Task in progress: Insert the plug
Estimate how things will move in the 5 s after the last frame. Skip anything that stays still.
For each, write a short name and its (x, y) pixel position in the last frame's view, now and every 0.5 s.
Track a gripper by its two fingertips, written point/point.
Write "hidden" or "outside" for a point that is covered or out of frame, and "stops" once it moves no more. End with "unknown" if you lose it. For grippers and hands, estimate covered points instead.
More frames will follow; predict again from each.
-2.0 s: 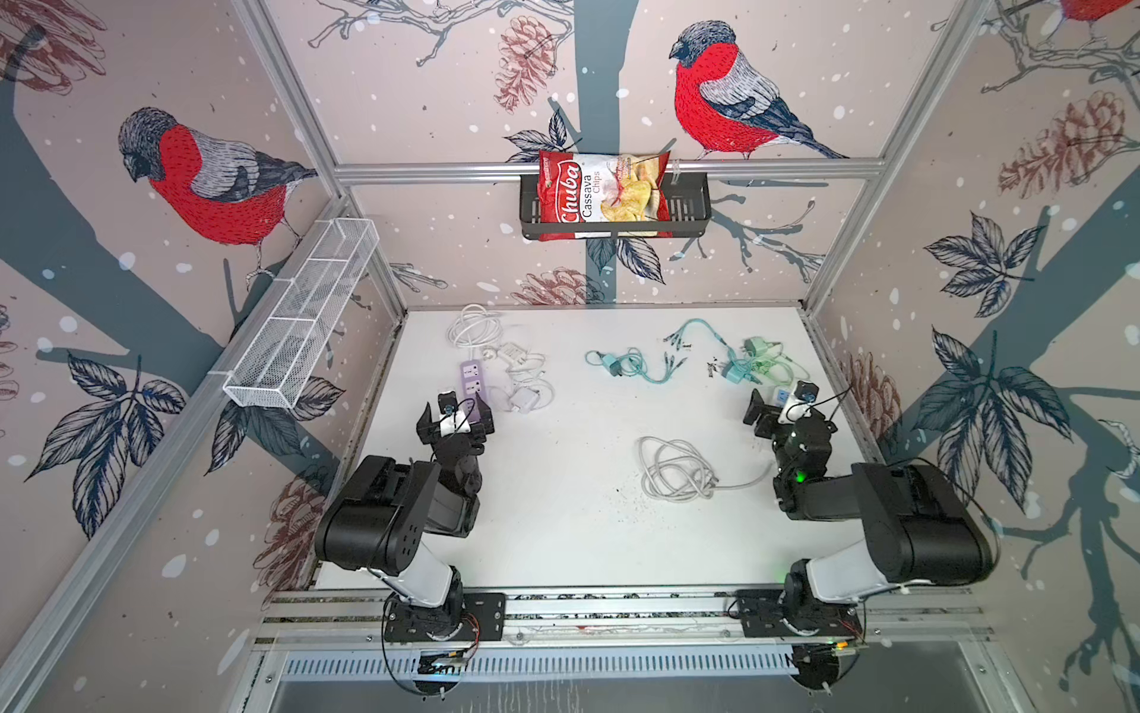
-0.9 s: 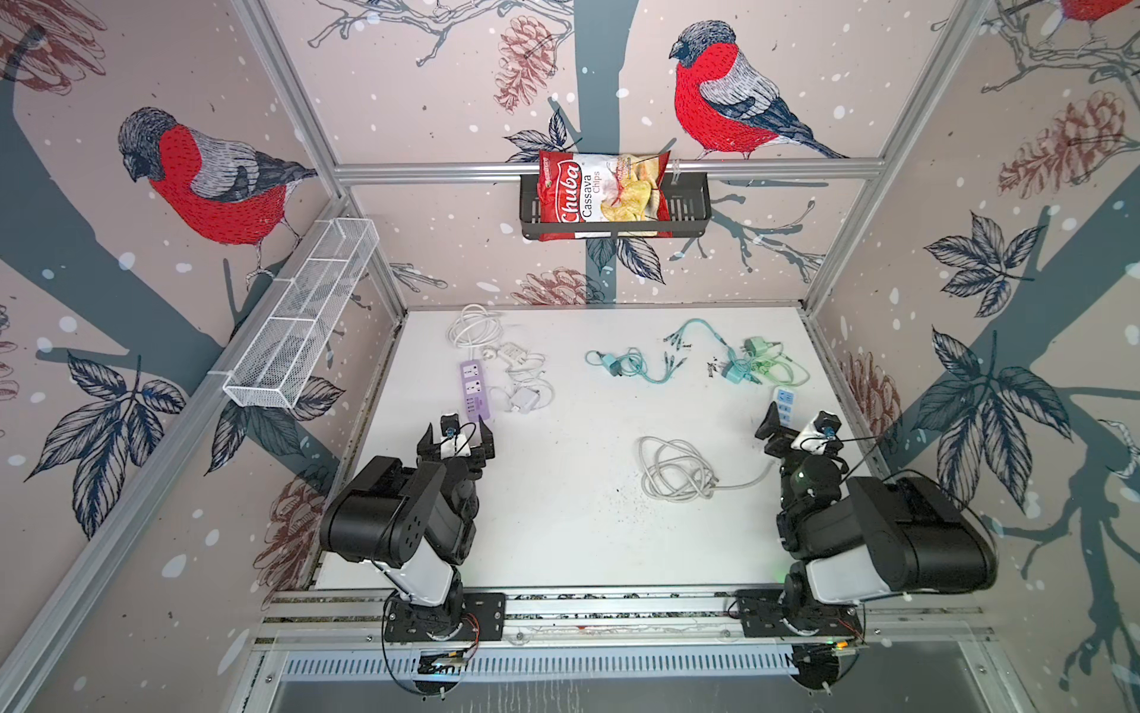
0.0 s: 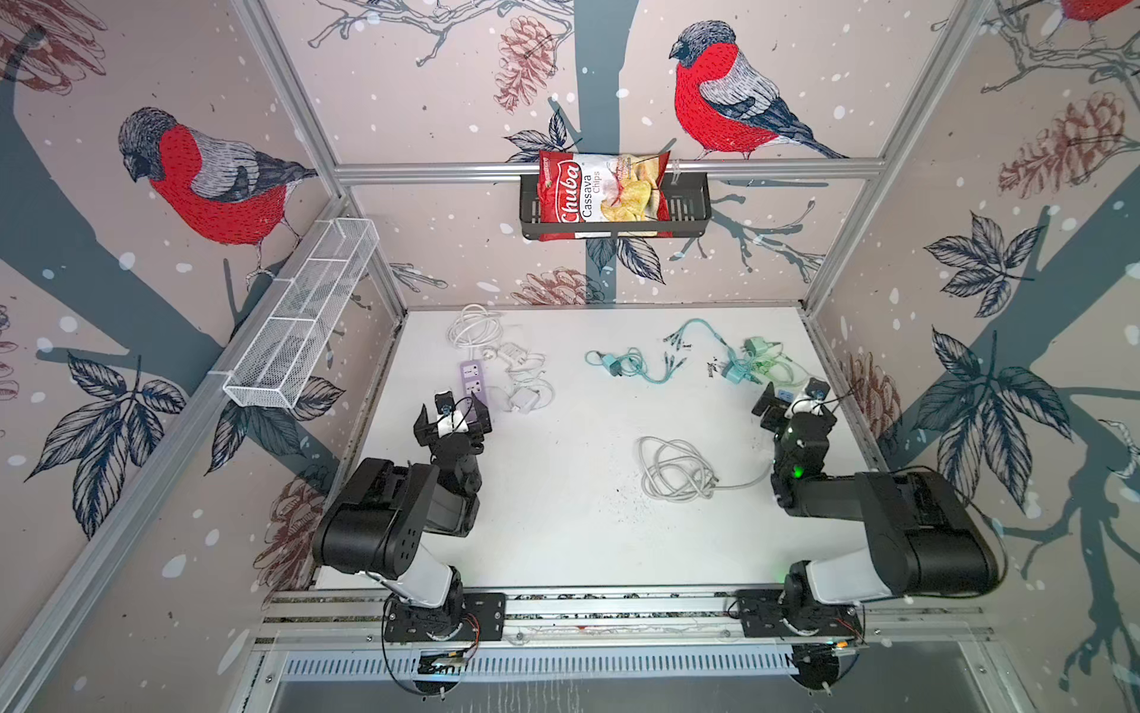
white and blue power strip: (778, 426) (778, 426) (778, 426) (775, 430) (728, 442) (680, 455) (672, 449) (672, 449) hidden hidden (665, 457)
robot's left gripper: (426, 407)/(471, 396) (419, 373)/(467, 358) (446, 403)/(490, 387) (476, 427)/(517, 413) (490, 430)/(530, 419) (513, 429)/(551, 423) (550, 433)/(590, 439) (628, 428)/(668, 444) (649, 441)/(689, 458) (652, 455)/(684, 472) (645, 464)/(660, 485)
robot's right gripper: (771, 385)/(815, 401) (774, 344)/(817, 364) (769, 383)/(808, 408) (752, 406)/(786, 425) (729, 435)/(750, 444) (669, 449)/(690, 459) (671, 421)/(705, 440) (749, 405)/(780, 429) (750, 411)/(781, 433) stops

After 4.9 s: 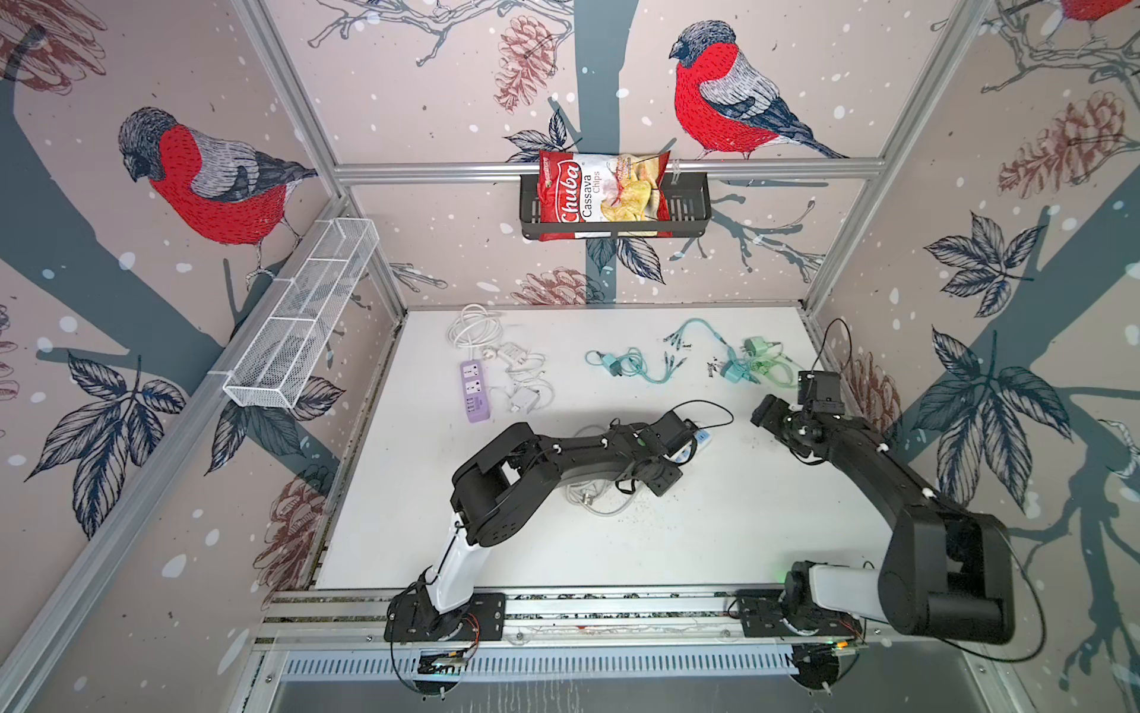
white and blue power strip: (670, 456) (648, 462) (641, 455) (634, 447) stops
teal charger plug with cable: (629, 364) (629, 364) (629, 364) (629, 364) (629, 364) (629, 364) (629, 364) (629, 364) (629, 364) (647, 369) (705, 401)
robot's left gripper: (651, 463)/(668, 481) (619, 459)/(630, 482) (608, 457)/(621, 485) (587, 424)/(605, 452) (545, 380)/(574, 399) (526, 389)/(559, 400) (519, 397)/(553, 405) (518, 402)/(553, 409) (515, 405)/(550, 412) (519, 408)/(554, 415) (547, 397)/(584, 406)
robot's right gripper: (756, 413)/(786, 435) (755, 411)/(785, 432) (707, 371)/(736, 384) (654, 356)/(680, 364) (618, 353)/(645, 358) (600, 349)/(621, 346) (597, 360)/(617, 356) (598, 362)/(615, 358) (600, 364)/(614, 362) (620, 360)/(630, 360) (719, 397)/(731, 402)

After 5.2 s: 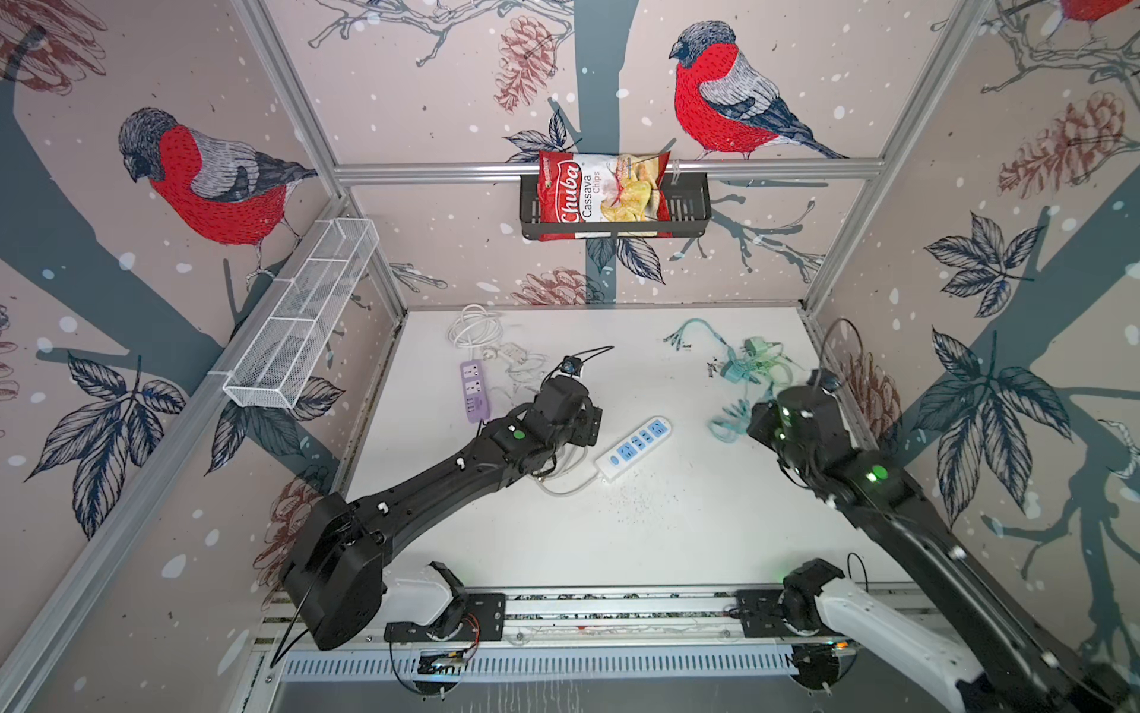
teal charger plug with cable: (737, 421) (753, 465) hidden hidden hidden (695, 490) (708, 490) stops
robot's left gripper: (559, 403)/(597, 413) (563, 413)/(603, 422) (546, 429)/(586, 433) (546, 437)/(585, 442) (549, 445)/(587, 452) (586, 460)/(628, 480) (648, 480)/(684, 510) (664, 490)/(695, 513) (667, 488)/(692, 506) (666, 491)/(686, 505) (666, 493)/(676, 501)
robot's right gripper: (755, 406)/(767, 414) (751, 470)/(762, 478) (700, 488)/(711, 495) (675, 493)/(686, 500) (663, 490)/(682, 504) (677, 477)/(700, 498) (748, 440)/(769, 464) (740, 438)/(761, 456) stops

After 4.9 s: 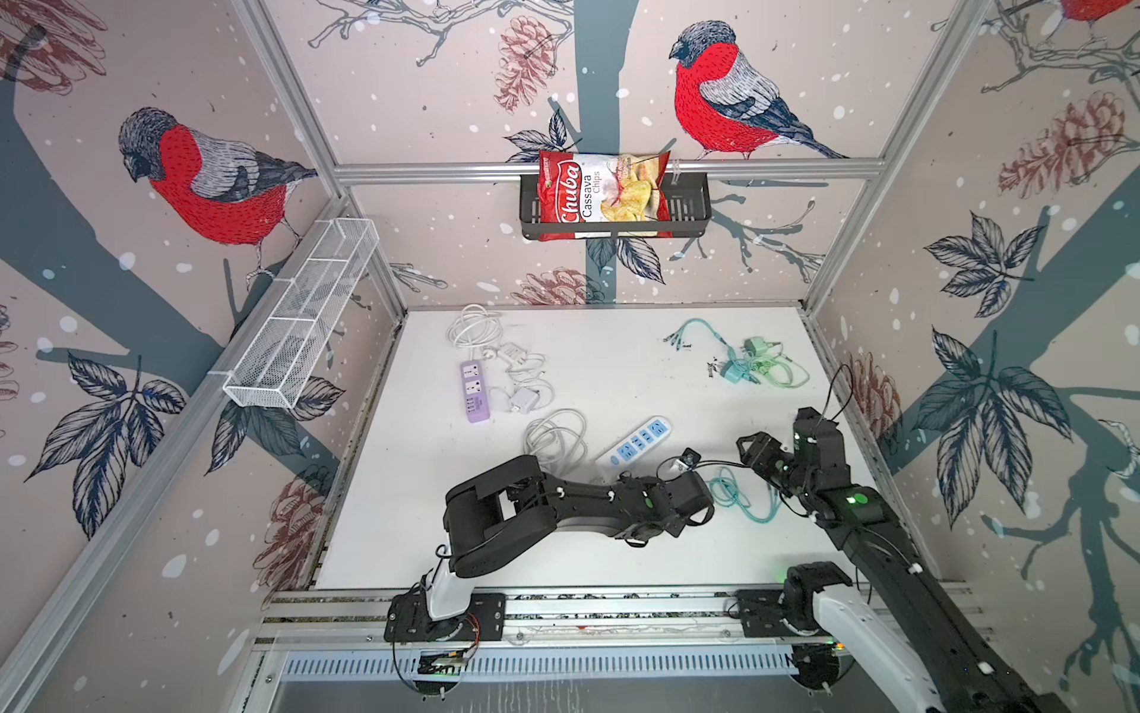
teal charger plug with cable: (716, 490) (716, 490) (696, 465) (688, 451) (688, 458) (684, 460) (682, 461) (682, 459) (682, 458) (682, 455) (701, 435)
robot's left gripper: (666, 493)/(678, 502) (665, 486)/(675, 495) (676, 457)/(686, 466) (675, 448)/(683, 459) (676, 450)/(682, 462) (669, 450)/(675, 463) (666, 451)/(671, 464) (664, 450)/(669, 463) (664, 449)/(670, 462) (655, 434)/(671, 466) (634, 419)/(661, 460)
robot's right gripper: (740, 441)/(759, 456) (724, 447)/(741, 461) (707, 437)/(721, 448) (694, 433)/(706, 442) (687, 435)/(701, 443) (677, 445)/(692, 451) (671, 450)/(685, 454) (667, 453)/(680, 456) (666, 452)/(678, 454) (666, 452)/(678, 453) (690, 423)/(706, 426)

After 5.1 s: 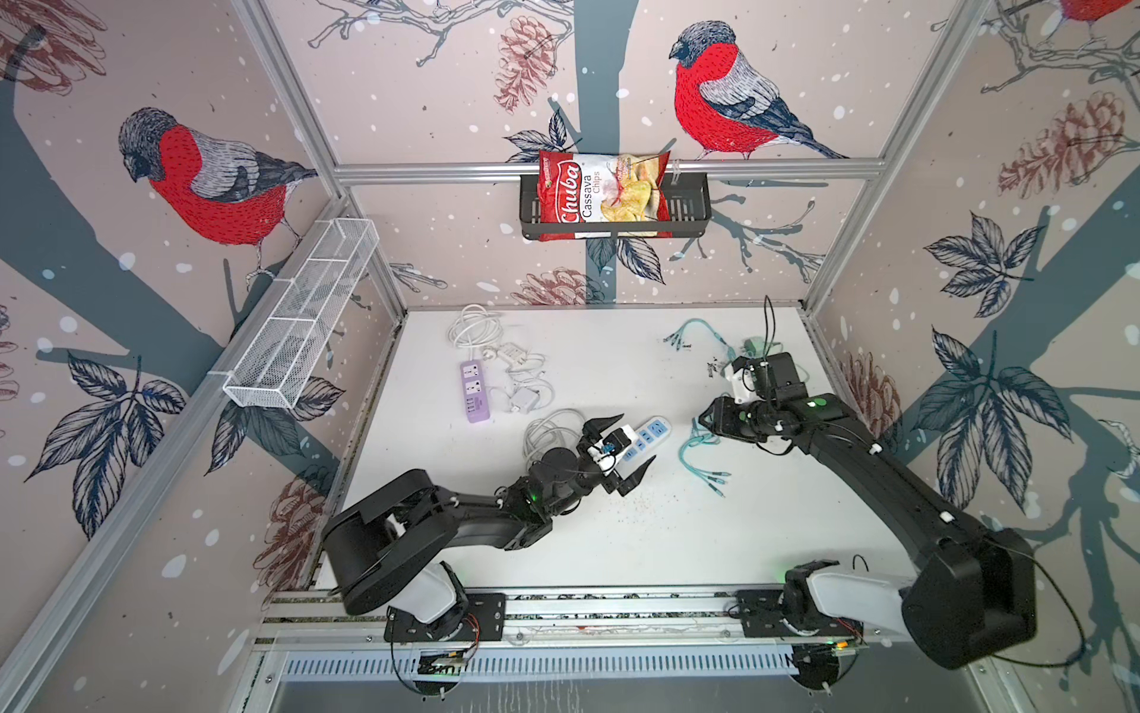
teal charger plug with cable: (705, 430) (696, 428) (688, 425) (681, 424) (676, 424) (675, 425) (673, 426) stops
robot's left gripper: (624, 417)/(654, 456) (580, 426)/(618, 455) (571, 431)/(608, 458) (570, 430)/(607, 458) (569, 435)/(606, 462) (569, 437)/(606, 463) (568, 438)/(606, 464) (567, 439)/(605, 465) stops
robot's right gripper: (699, 420)/(716, 424) (690, 421)/(707, 424) (668, 419)/(686, 422) (664, 417)/(682, 415) (658, 422)/(674, 417) (658, 424)/(674, 418) (655, 426)/(671, 420) (656, 428)/(672, 421) (655, 435)/(670, 427) stops

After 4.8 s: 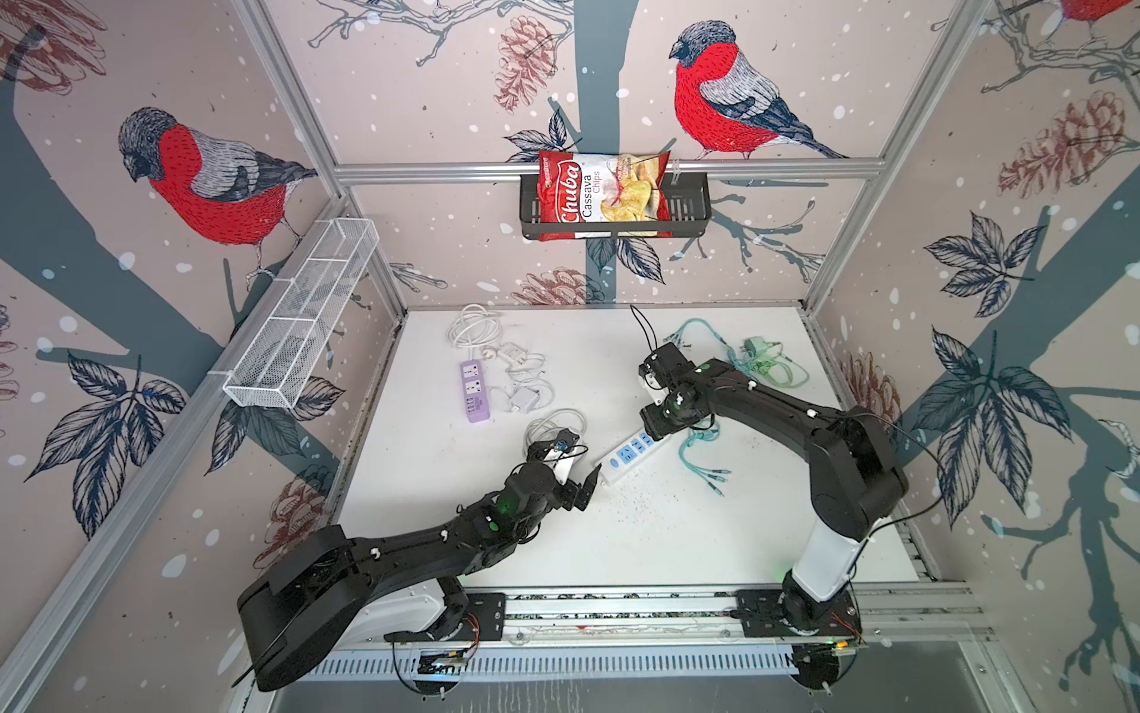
teal charger plug with cable: (732, 367) (732, 367) (732, 367) (732, 367) (732, 367) (724, 385) (715, 409) (723, 424) stops
robot's left gripper: (560, 441)/(598, 466) (566, 429)/(605, 453) (577, 407)/(617, 432) (570, 390)/(612, 412) (557, 399)/(599, 420) (556, 402)/(598, 422) (570, 399)/(610, 426) (609, 396)/(642, 432) (633, 384)/(665, 423) (629, 400)/(660, 438) (629, 405)/(661, 443)
robot's right gripper: (647, 432)/(671, 421) (658, 452)/(684, 443) (691, 424)/(724, 427) (729, 357)/(755, 369) (719, 350)/(742, 360) (709, 370)/(732, 378) (705, 402)/(728, 410) (722, 415)/(748, 425) (717, 421)/(740, 436) (690, 392)/(711, 404) (688, 404)/(711, 415)

